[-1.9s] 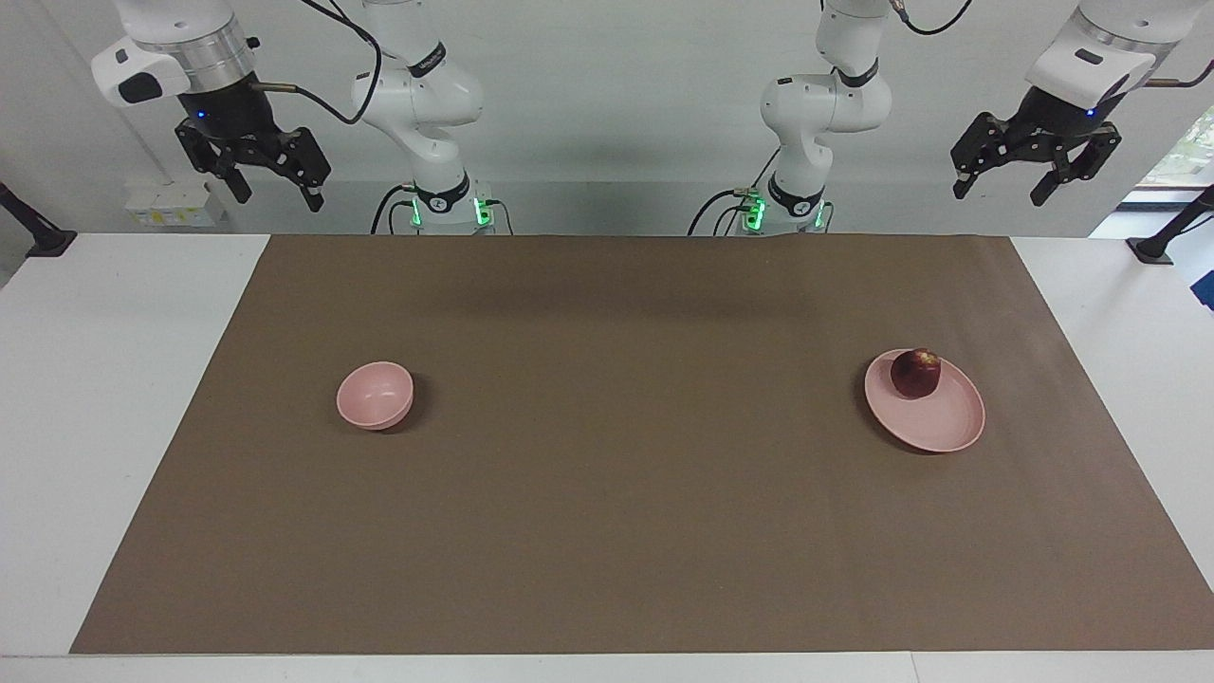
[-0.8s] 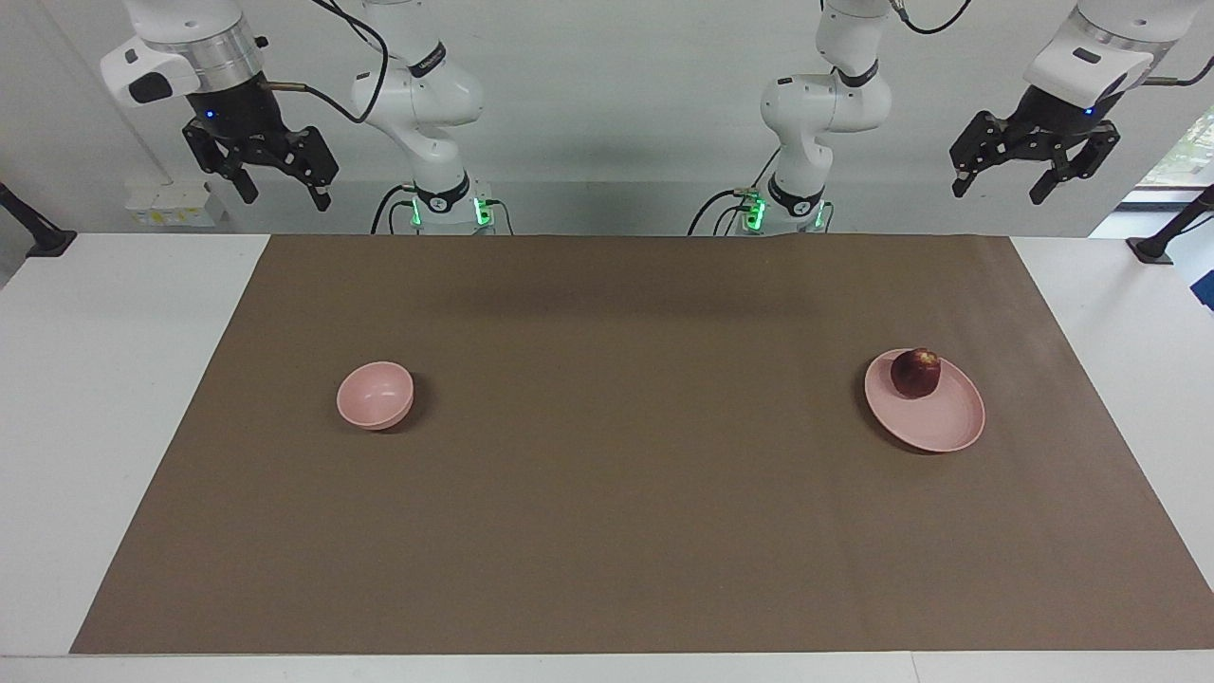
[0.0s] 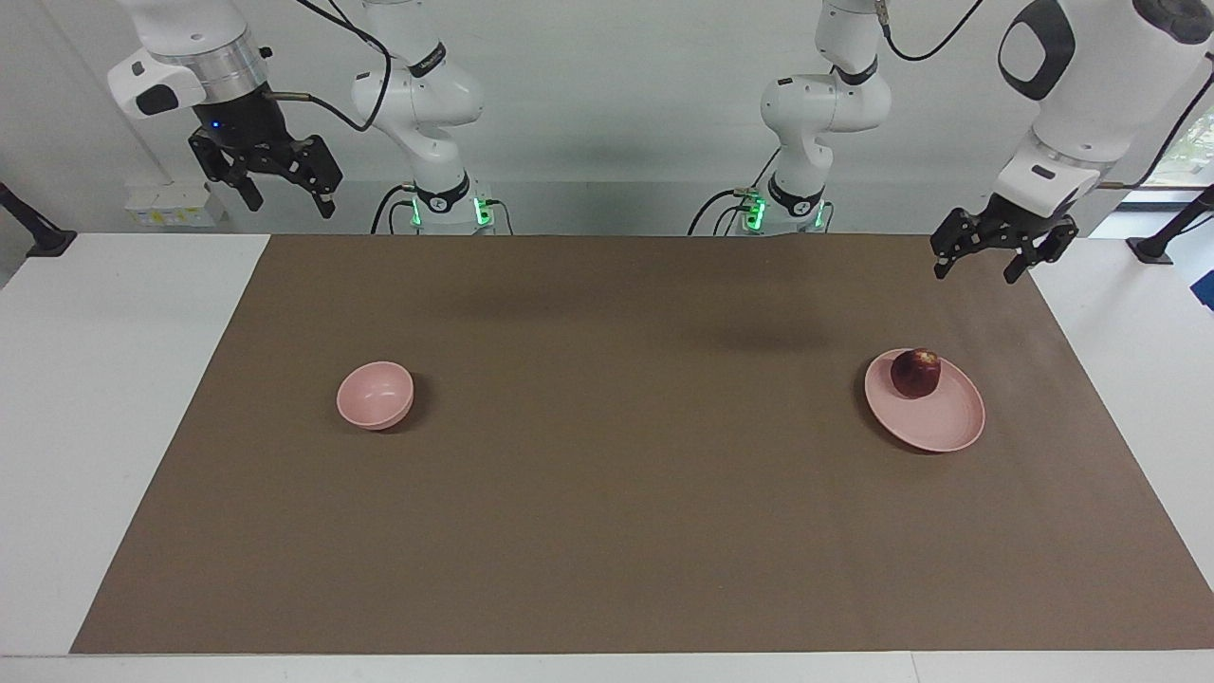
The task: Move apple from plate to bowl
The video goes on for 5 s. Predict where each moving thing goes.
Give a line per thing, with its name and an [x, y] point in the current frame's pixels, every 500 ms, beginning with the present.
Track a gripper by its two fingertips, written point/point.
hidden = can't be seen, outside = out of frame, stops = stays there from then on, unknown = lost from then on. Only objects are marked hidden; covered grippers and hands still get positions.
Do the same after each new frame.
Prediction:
dark red apple: [916, 372] [916, 372] [916, 372] [916, 372] [916, 372] [922, 373] [884, 346] [779, 315] [688, 294] [641, 290] [639, 299]
robot's left gripper: [942, 275]/[1007, 278] [932, 329]/[991, 332] [922, 355]/[976, 357] [911, 365]/[963, 366] [898, 366]/[949, 368] [905, 370]/[940, 372] [892, 333]/[925, 341] [767, 306]/[792, 321] [675, 277]/[698, 295] [629, 274]/[652, 295] [636, 283]/[658, 304]
robot's right gripper: [259, 205]/[326, 212] [265, 221]/[332, 227] [280, 224]/[347, 228] [329, 266]/[393, 265] [361, 293]/[424, 292] [359, 296]/[422, 295] [369, 297]/[430, 295] [412, 290]/[463, 292] [497, 285]/[525, 305] [558, 302]/[559, 346] [594, 289]/[593, 339]

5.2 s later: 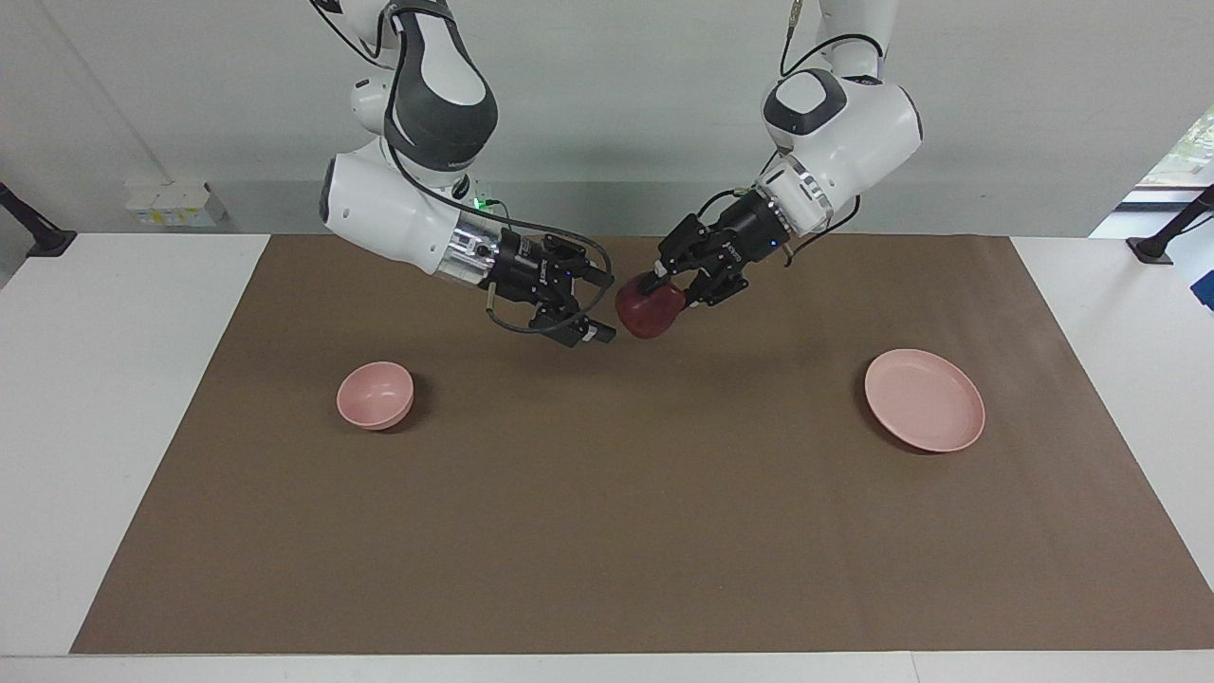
dark red apple: [647, 305] [647, 307] [646, 307] [638, 307] [600, 311] [511, 338] [430, 354] [394, 366] [377, 386] stops
robot's left gripper: [645, 290]/[667, 311] [642, 290]/[664, 311] [639, 290]/[661, 310] [634, 290]/[655, 310] [617, 278]/[646, 304] [638, 285]/[673, 314] [695, 315]/[748, 335] [764, 331]/[820, 342] [834, 313]/[895, 320] [917, 238]/[982, 242] [930, 224]/[998, 228]
robot's right gripper: [611, 285]/[612, 334] [625, 285]/[627, 332] [642, 289]/[645, 326] [637, 290]/[640, 326] [591, 300]/[602, 331] [504, 329]/[528, 351] [408, 349]/[447, 358] [368, 361]/[410, 366] [361, 381]/[401, 385] [359, 395]/[398, 400] [351, 394]/[402, 401]

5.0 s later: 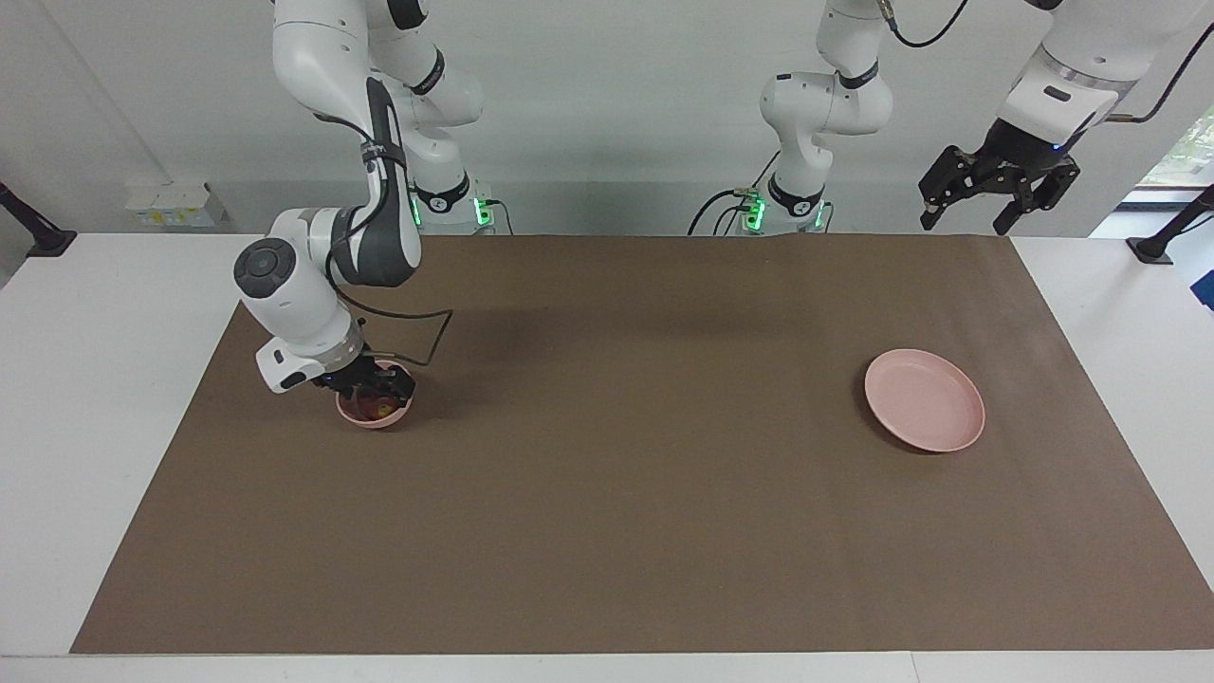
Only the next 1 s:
robot's right gripper: [351, 394]/[402, 401] [308, 354]/[368, 361] [260, 237]/[328, 247]

